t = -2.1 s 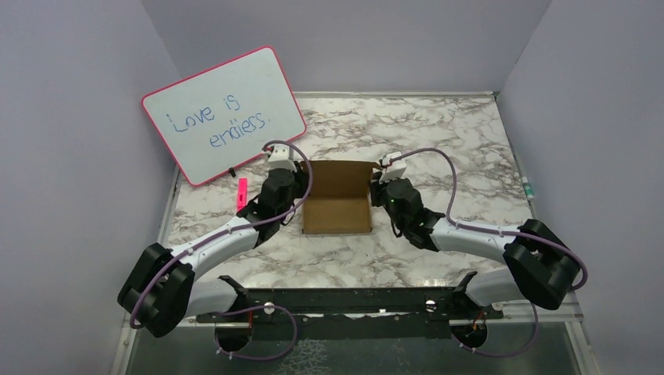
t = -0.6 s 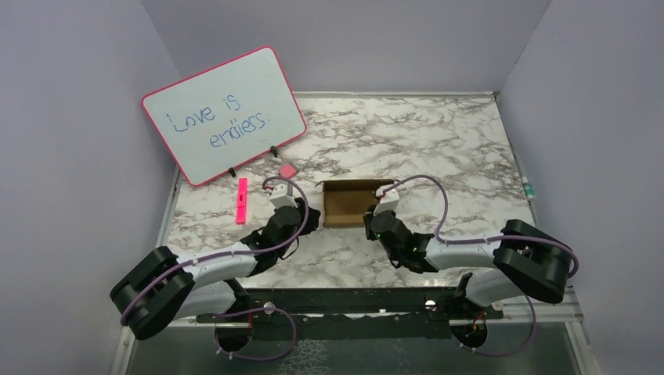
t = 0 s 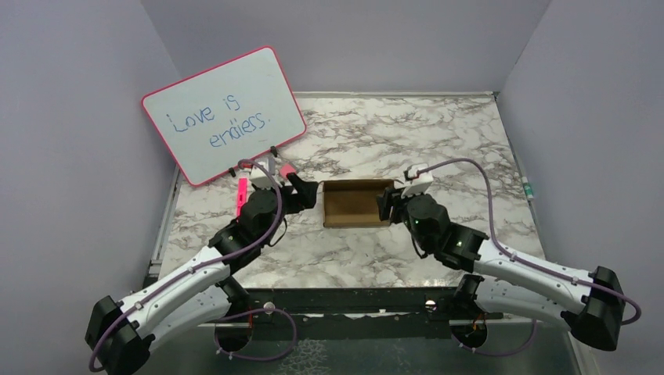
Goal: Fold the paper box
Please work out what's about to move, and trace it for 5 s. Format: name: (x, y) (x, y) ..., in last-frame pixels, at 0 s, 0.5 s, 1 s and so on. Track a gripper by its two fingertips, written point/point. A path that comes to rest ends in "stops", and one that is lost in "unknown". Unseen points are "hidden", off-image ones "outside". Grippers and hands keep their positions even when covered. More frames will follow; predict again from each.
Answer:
brown cardboard box: (357, 203) (357, 203) (357, 204) (357, 205) (356, 209) (348, 208) (346, 207) (344, 206) stops
robot's left gripper: (293, 186)/(315, 182) (306, 163)/(325, 160) (325, 185)/(334, 184) (322, 206)/(330, 205) (320, 213)/(328, 212) (311, 210)/(319, 210) (310, 210)/(318, 210) (308, 204)/(316, 204) (290, 188)/(310, 184) (273, 208)/(294, 198) (276, 210)/(297, 200)
robot's right gripper: (378, 194)/(396, 191) (389, 165)/(409, 163) (385, 189)/(399, 186) (387, 208)/(397, 207) (382, 212)/(388, 211) (376, 213)/(381, 212) (379, 220)/(385, 220) (373, 220)/(377, 220) (368, 220)/(381, 215) (343, 228)/(356, 215) (341, 230)/(350, 214)

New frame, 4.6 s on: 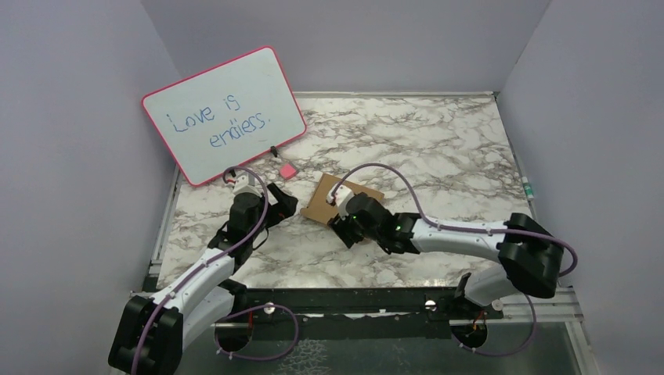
brown cardboard box: (341, 204) (343, 202) (341, 202) (334, 205) (328, 207) (330, 201) (332, 192) (334, 186) stops
robot's left gripper: (273, 208)/(295, 198) (277, 212)/(298, 202) (280, 212)/(301, 203) (278, 196)/(299, 189) (266, 167)/(293, 167) (267, 171)/(294, 177) (277, 172)/(301, 180) (279, 173)/(303, 181) (277, 170)/(300, 177) (277, 162)/(300, 169) (280, 154)/(299, 163)
robot's right gripper: (338, 232)/(350, 216) (341, 228)/(350, 213) (342, 218)/(345, 213) (340, 221)/(340, 220) (331, 215)/(332, 215) (336, 198)/(336, 197) (337, 188)/(337, 187) (334, 182)/(335, 178) (335, 176)/(337, 169) (341, 168)/(347, 156) (367, 172)/(377, 163)

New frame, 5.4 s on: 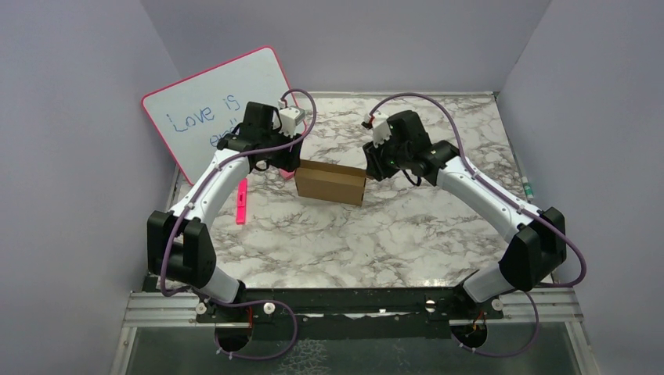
robot's left gripper: (285, 157)/(299, 164) (291, 159)/(299, 163) (295, 162)/(297, 163) (297, 164)/(298, 164) (297, 167)/(298, 167) (297, 167)/(297, 167) (296, 163)/(296, 163) (294, 165)/(295, 165) (293, 168)/(294, 168) (286, 167)/(293, 167) (287, 163)/(291, 162)
robot's right gripper: (368, 172)/(375, 167) (367, 173)/(373, 170) (367, 175)/(370, 173) (366, 175)/(366, 175) (366, 165)/(366, 165) (365, 161)/(365, 161) (362, 157)/(362, 157) (361, 160)/(361, 160) stops

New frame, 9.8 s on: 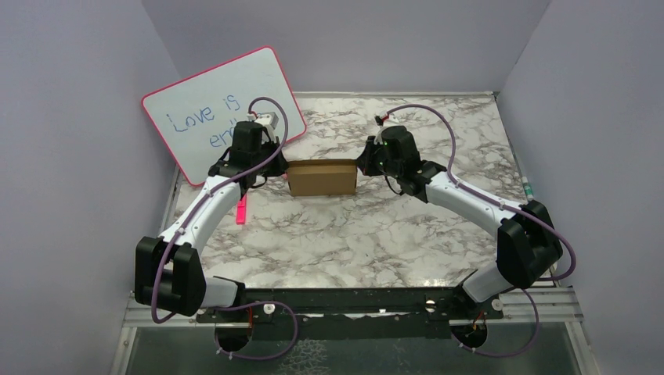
robot's left gripper: (288, 165)/(288, 165) (288, 166)/(288, 166) (289, 170)/(289, 170) (284, 172)/(284, 172) (286, 173)/(287, 173) (277, 175)/(289, 173) (286, 165)/(292, 164) (283, 161)/(291, 159) (282, 153)/(289, 151) (285, 159)/(290, 158) (288, 162)/(290, 162)

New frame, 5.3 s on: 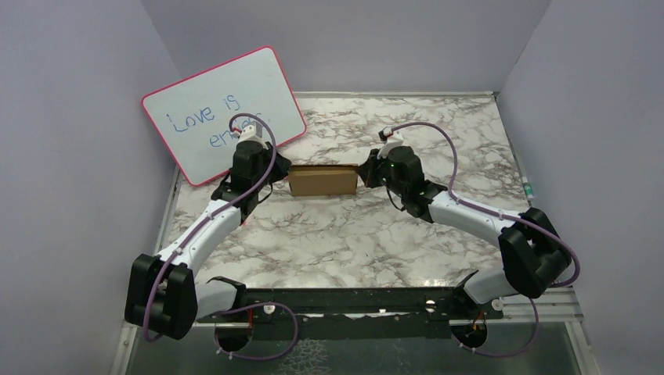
brown cardboard box: (323, 180) (323, 180) (323, 180) (323, 180) (323, 179) (324, 179) (324, 179) (329, 178) (335, 178) (340, 179) (340, 179)
robot's left gripper: (289, 162)/(290, 161) (288, 168)/(289, 168) (285, 169)/(287, 168) (285, 168)/(289, 167) (285, 167)/(289, 166) (286, 167)/(290, 165) (288, 169)/(292, 167) (290, 172)/(293, 169) (304, 167)/(307, 165) (305, 178)/(311, 174) (306, 179)/(311, 176)
robot's right gripper: (356, 169)/(356, 169) (356, 171)/(356, 171) (355, 174)/(362, 173) (359, 163)/(368, 164) (356, 162)/(364, 165) (355, 162)/(360, 164) (357, 168)/(360, 169) (359, 166)/(361, 167) (372, 164)/(374, 164) stops

